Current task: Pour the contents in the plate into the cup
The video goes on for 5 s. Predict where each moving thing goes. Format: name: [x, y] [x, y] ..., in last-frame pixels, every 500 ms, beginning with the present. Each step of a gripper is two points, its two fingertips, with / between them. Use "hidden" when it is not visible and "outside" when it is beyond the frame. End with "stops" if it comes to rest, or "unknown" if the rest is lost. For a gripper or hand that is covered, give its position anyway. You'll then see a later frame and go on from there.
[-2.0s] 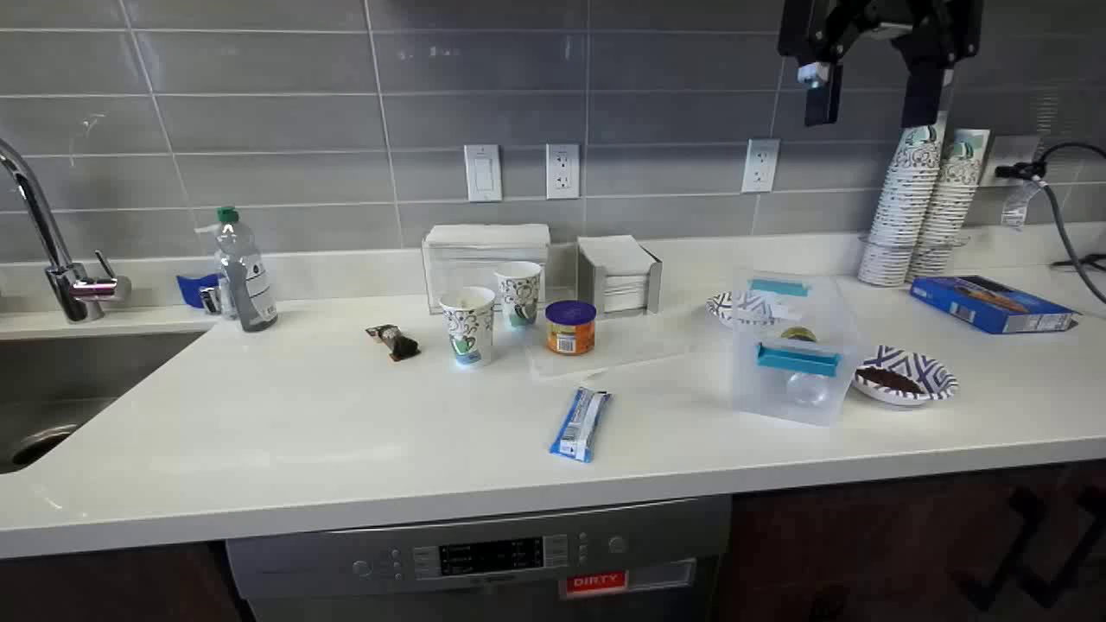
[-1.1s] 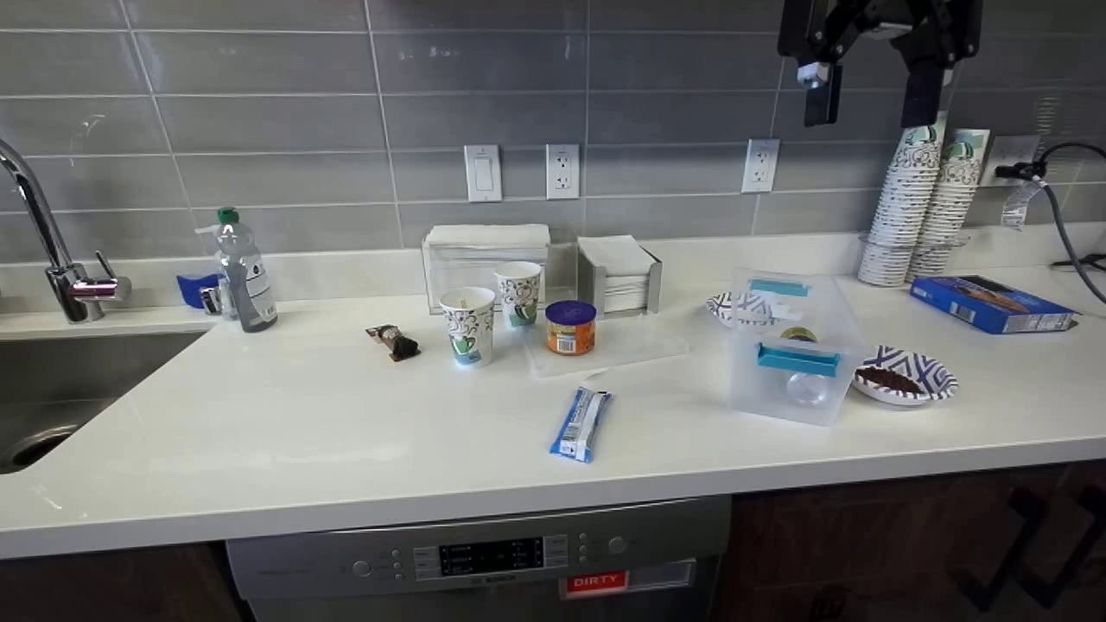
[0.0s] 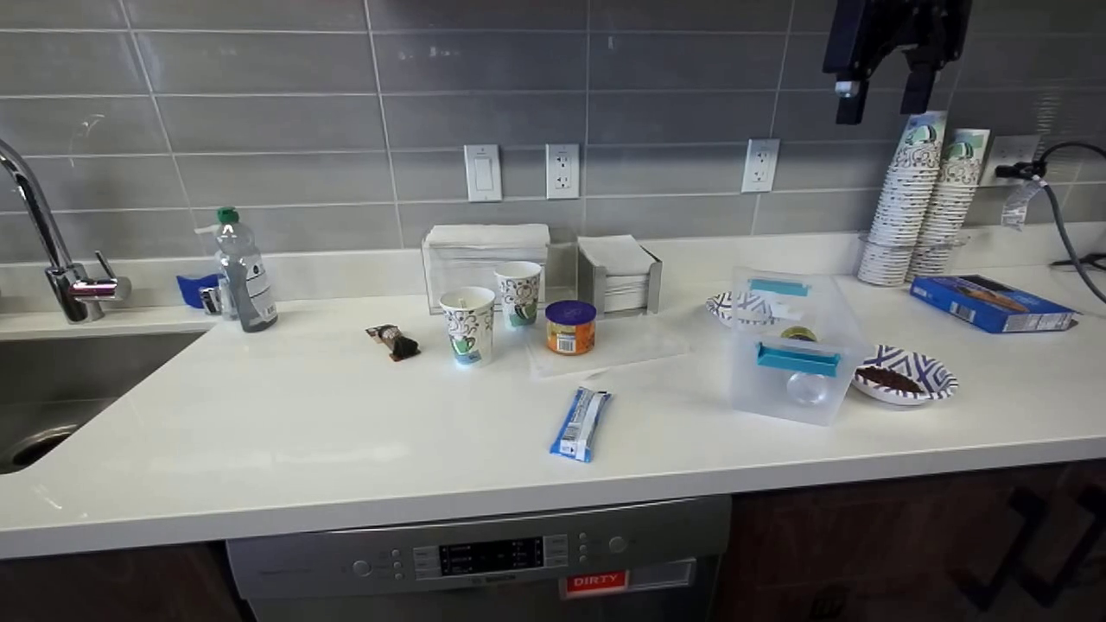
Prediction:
gripper: [911, 113]/[852, 123] [987, 175]/[955, 179] [966, 227]/[938, 235] [966, 225]/[938, 233] [921, 253]/[900, 257] [908, 289]/[890, 296] [897, 299]/[882, 308] [899, 313]/[897, 323] [897, 339]/[906, 349] [886, 352]/[898, 361] [884, 357]/[891, 363]

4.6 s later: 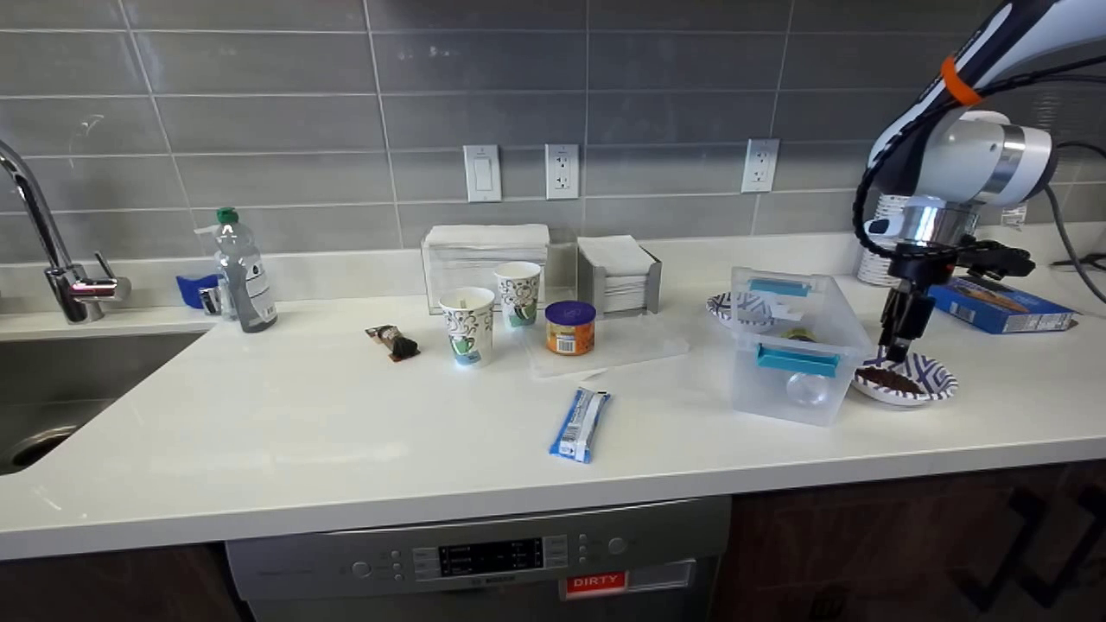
blue patterned paper plate: [904, 375] [905, 375] [906, 375] [909, 373] [922, 357] [944, 317] [923, 281] [806, 279] [671, 276] [640, 282] [618, 285]
brown coffee beans: [890, 380] [891, 379] [893, 379] [895, 378] [909, 364] [936, 324] [917, 290] [803, 287] [667, 284] [636, 290] [616, 293]
gripper: [885, 353]/[895, 362] [884, 359]/[892, 365] [887, 367]/[890, 370] [885, 365]/[886, 366] [907, 353]/[907, 354] [942, 317]/[942, 317] [925, 287]/[925, 286] [805, 285]/[805, 285] [692, 281]/[691, 281] [647, 308]/[646, 308] [648, 306]/[647, 306]

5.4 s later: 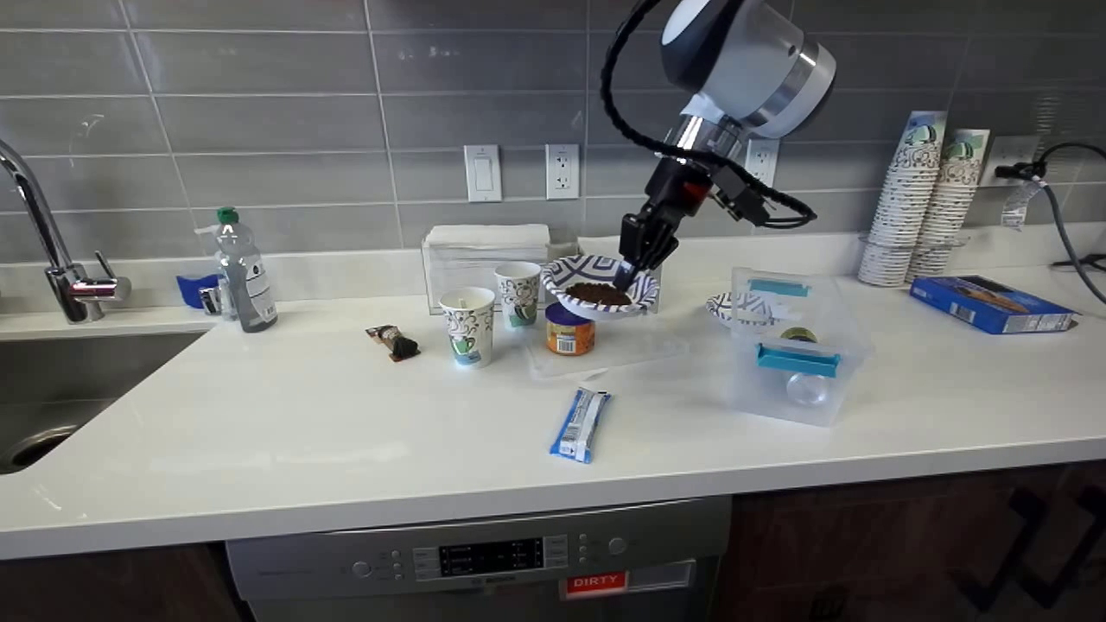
blue patterned paper plate: [601, 287] [546, 271] [500, 256] [457, 244] [435, 238] [438, 238] [448, 235] [448, 234] [445, 236] stops
brown coffee beans: [600, 295] [545, 278] [498, 264] [458, 255] [439, 253] [441, 253] [451, 251] [451, 252] [449, 256] stops
gripper: [621, 288]/[620, 288] [567, 272]/[566, 272] [522, 262]/[520, 262] [484, 247]/[482, 246] [462, 239]/[460, 239] [462, 239]/[460, 239] [474, 233]/[473, 233] [471, 233]/[470, 233] [460, 239]/[459, 239] stops

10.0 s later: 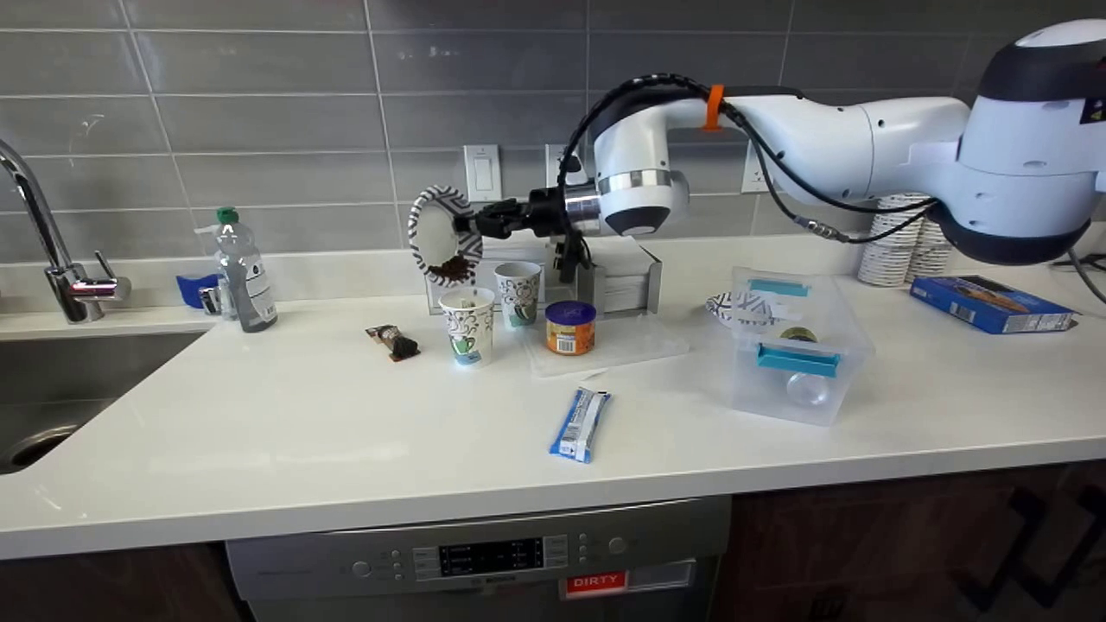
blue patterned paper plate: [446, 237] [444, 238] [450, 219] [451, 218] [460, 181] [520, 177] [591, 196] [662, 218] [652, 223] [692, 229] [778, 204]
gripper: [457, 225]/[457, 226] [455, 225]/[454, 226] [464, 205]/[463, 206] [465, 206]/[465, 206] [475, 174]/[474, 174] [535, 164]/[534, 165] [602, 181]/[601, 182] [676, 199]/[675, 200] [666, 204]/[665, 205] [700, 209]/[699, 211] [801, 187]/[800, 188]

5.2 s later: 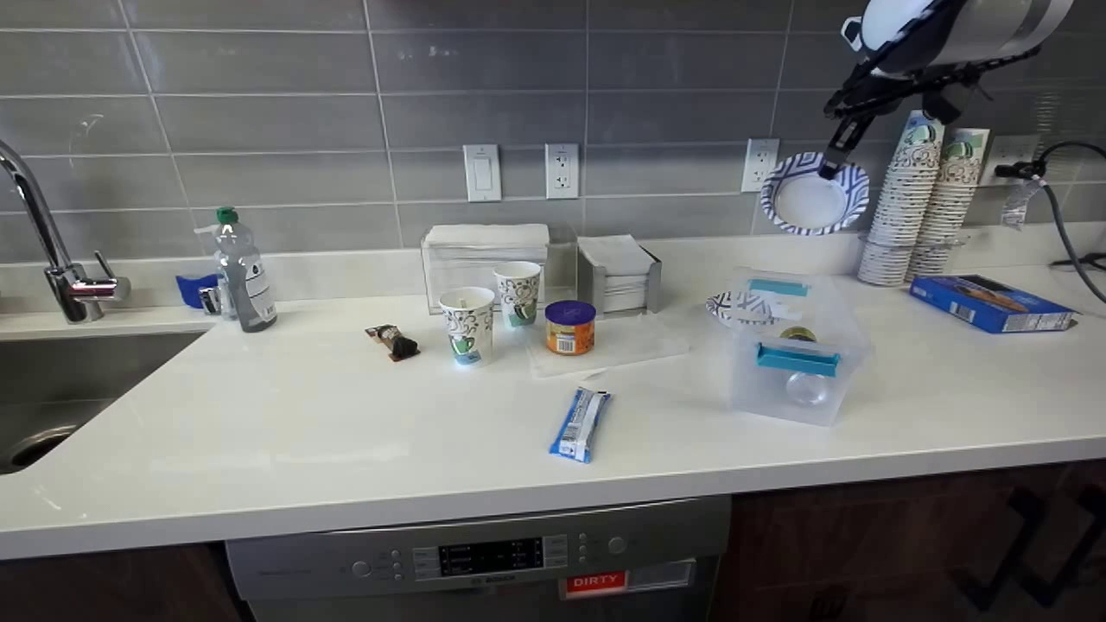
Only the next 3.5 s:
blue patterned paper plate: [814, 194] [851, 225] [869, 252] [882, 272] [892, 301] [893, 329] [888, 351] [888, 351]
gripper: [827, 176]/[826, 177] [865, 207]/[864, 208] [892, 245]/[891, 246] [905, 271]/[903, 271] [918, 299]/[916, 299] [916, 330]/[915, 330] [947, 303]/[925, 308] [1017, 217]/[978, 242]

